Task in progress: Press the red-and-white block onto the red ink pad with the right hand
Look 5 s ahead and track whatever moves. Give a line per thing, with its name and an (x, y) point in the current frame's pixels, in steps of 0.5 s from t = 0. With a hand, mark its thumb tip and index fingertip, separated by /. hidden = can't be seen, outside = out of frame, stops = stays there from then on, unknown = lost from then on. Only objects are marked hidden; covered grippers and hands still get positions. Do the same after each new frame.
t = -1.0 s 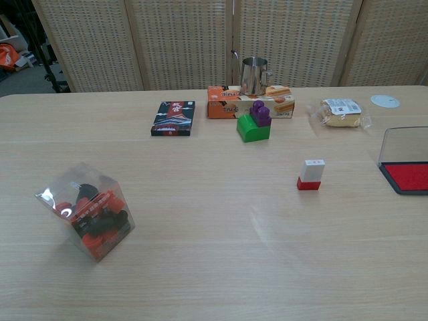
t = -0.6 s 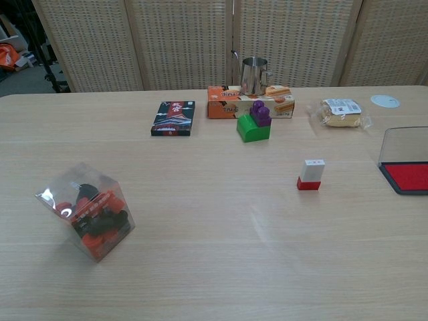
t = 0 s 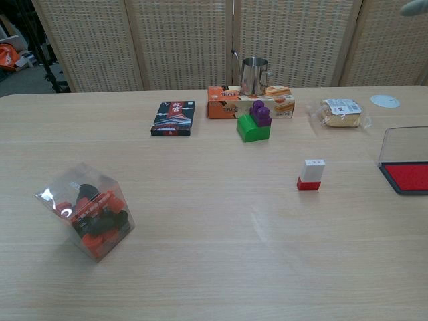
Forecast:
red-and-white stamp block: (311, 175) (311, 175) (311, 175) (311, 175) (311, 175) (311, 175) (311, 175) (311, 174) (318, 167) (354, 130) (405, 142)
right robot hand: (427, 57)/(402, 12) (377, 150)/(349, 115) (353, 155)/(340, 138) (332, 163)/(320, 147) (325, 167)/(314, 152) (320, 172)/(310, 157) (317, 173)/(310, 162) (314, 174)/(309, 164) (320, 163)/(316, 154) (358, 126)/(354, 116) (410, 138)/(406, 129)

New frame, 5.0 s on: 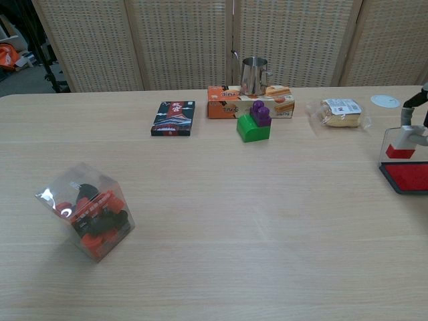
red-and-white stamp block: (405, 142) (420, 156) (421, 162) (423, 163) (423, 165) (423, 165) (418, 148) (394, 138) (370, 160) (368, 171) (368, 175)
right robot hand: (410, 138)/(406, 129) (427, 152)/(423, 143) (427, 159)/(423, 149) (427, 160)/(425, 150) (427, 162)/(424, 152) (427, 162)/(424, 152) (427, 145)/(422, 135) (402, 136)/(397, 125) (375, 157)/(370, 147) (373, 169)/(367, 159) (373, 173)/(368, 163)

